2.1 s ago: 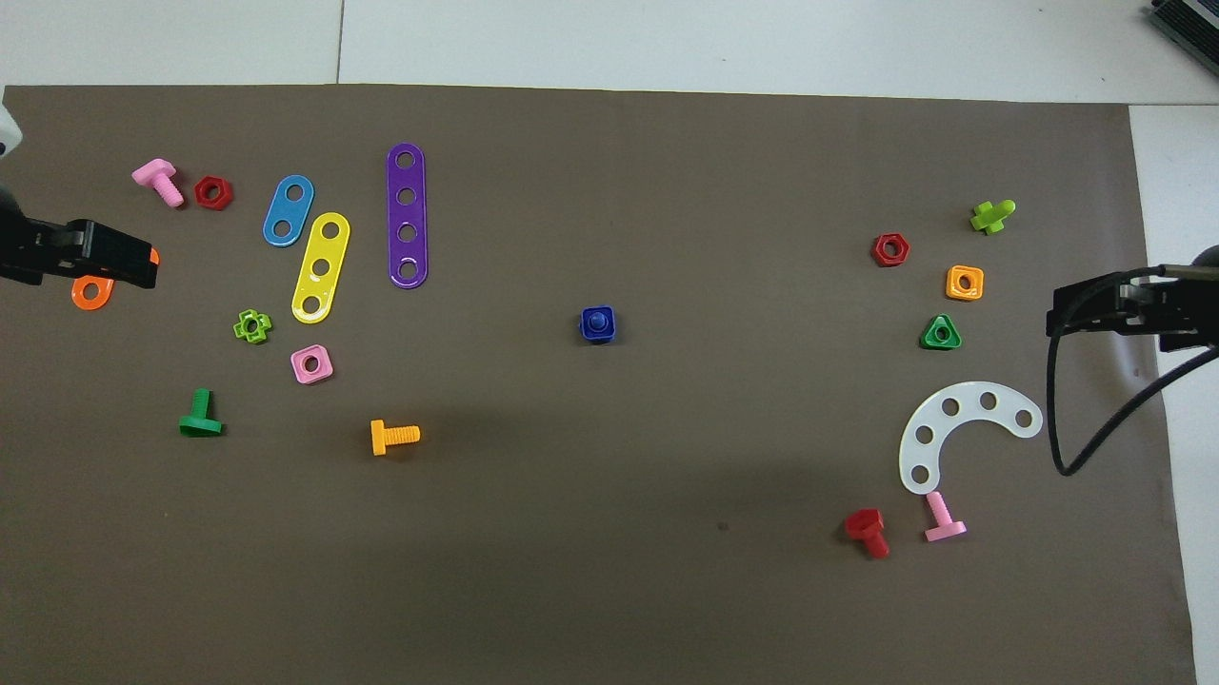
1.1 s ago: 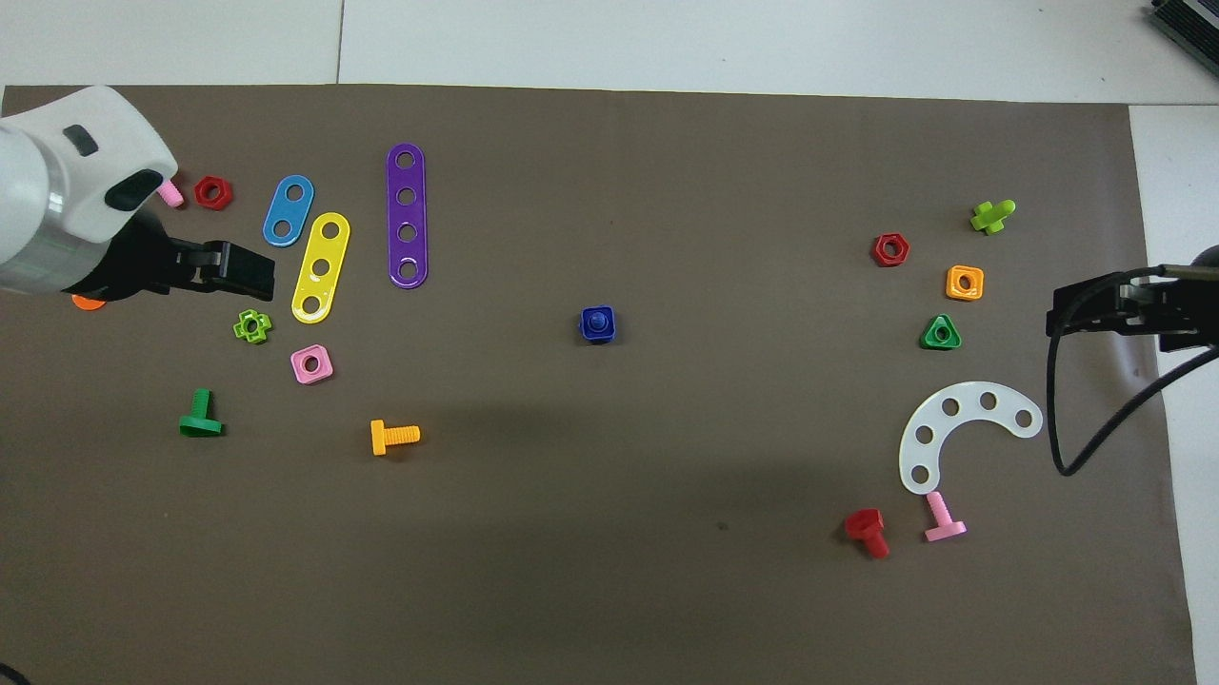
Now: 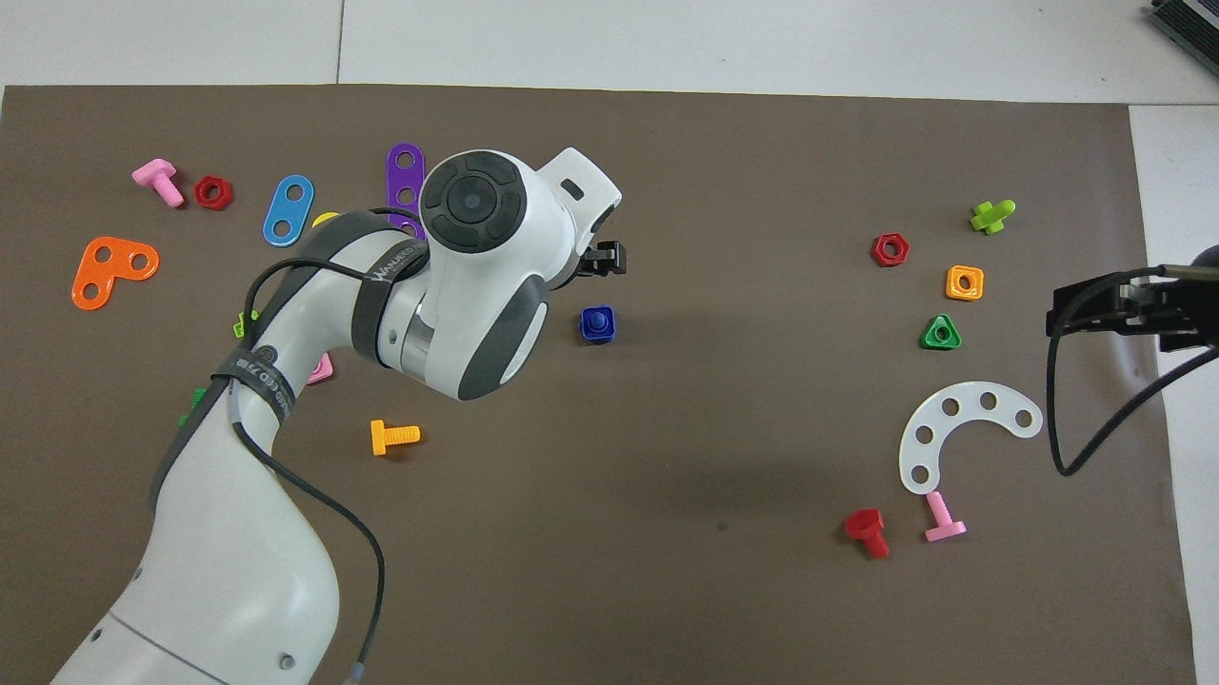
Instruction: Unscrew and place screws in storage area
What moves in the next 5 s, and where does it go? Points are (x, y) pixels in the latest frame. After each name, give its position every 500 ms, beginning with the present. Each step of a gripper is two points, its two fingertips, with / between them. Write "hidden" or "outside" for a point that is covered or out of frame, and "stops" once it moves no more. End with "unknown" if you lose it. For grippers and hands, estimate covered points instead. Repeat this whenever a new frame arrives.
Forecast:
blue square nut: (598, 322) (598, 322) (598, 322) (598, 322) hidden hidden hidden hidden hidden hidden (444, 265)
robot's left gripper: (600, 262)/(531, 265) (615, 281)/(551, 280) (622, 295)/(561, 291) (621, 307)/(564, 301) (617, 311)/(566, 306) (616, 312)/(571, 307) (614, 314)/(581, 310) (614, 314)/(581, 311) (612, 304)/(578, 301) (554, 259)/(518, 259) (437, 244)/(401, 241)

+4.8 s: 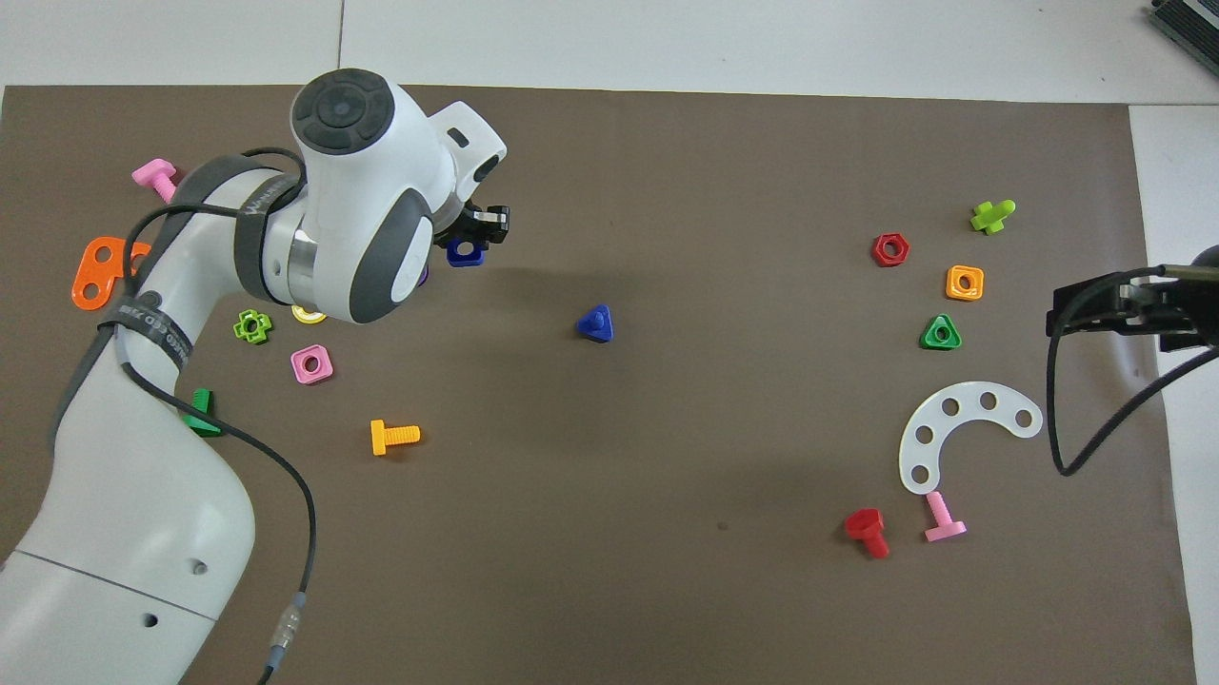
blue square nut: (465, 251) (414, 285) (406, 310) stops
robot's left gripper: (482, 237)/(446, 237) (419, 273)/(384, 269) (421, 301)/(388, 296) (426, 303)/(372, 292) (384, 277)/(316, 267) (276, 263)/(199, 261) (215, 261)/(128, 260) (172, 283)/(74, 278) (168, 294)/(68, 289) (168, 285)/(68, 279) (166, 272)/(64, 266)
robot's right gripper: (1165, 336)/(1057, 323) (1165, 336)/(1057, 323) (1165, 336)/(1057, 323) (1165, 336)/(1057, 323) (1165, 336)/(1057, 323) (1145, 336)/(1038, 326) (936, 303)/(844, 300) (677, 309)/(604, 302) (621, 323)/(565, 319) (615, 321)/(580, 319) (613, 323)/(586, 321)

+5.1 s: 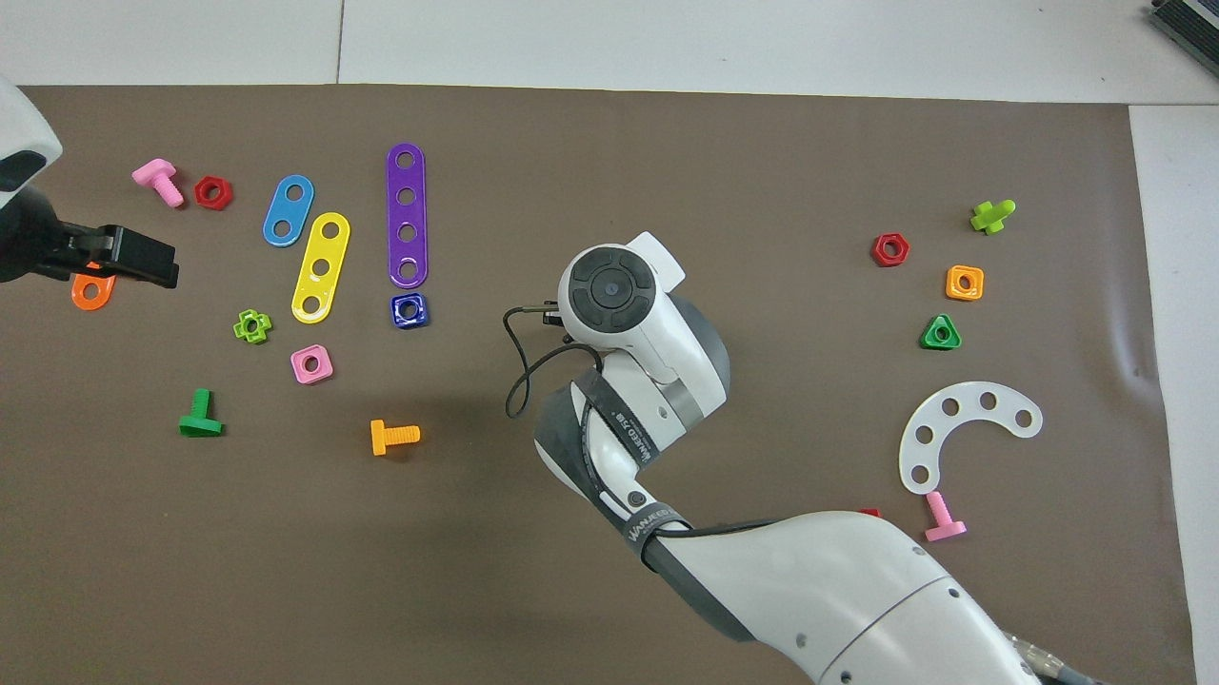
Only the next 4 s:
blue triangular-head screw: hidden hidden (805, 280) (879, 319) (883, 330) stops
robot's left gripper: (164, 273)/(62, 267) (150, 272)/(43, 265) stops
robot's right gripper: (613, 322)/(589, 321) (644, 276)/(629, 274) (841, 275)/(825, 274) (903, 325)/(890, 325) (902, 333)/(887, 332) (957, 292)/(889, 287) (1119, 292)/(1023, 277) (1208, 331)/(1099, 311) (1205, 332)/(1096, 313)

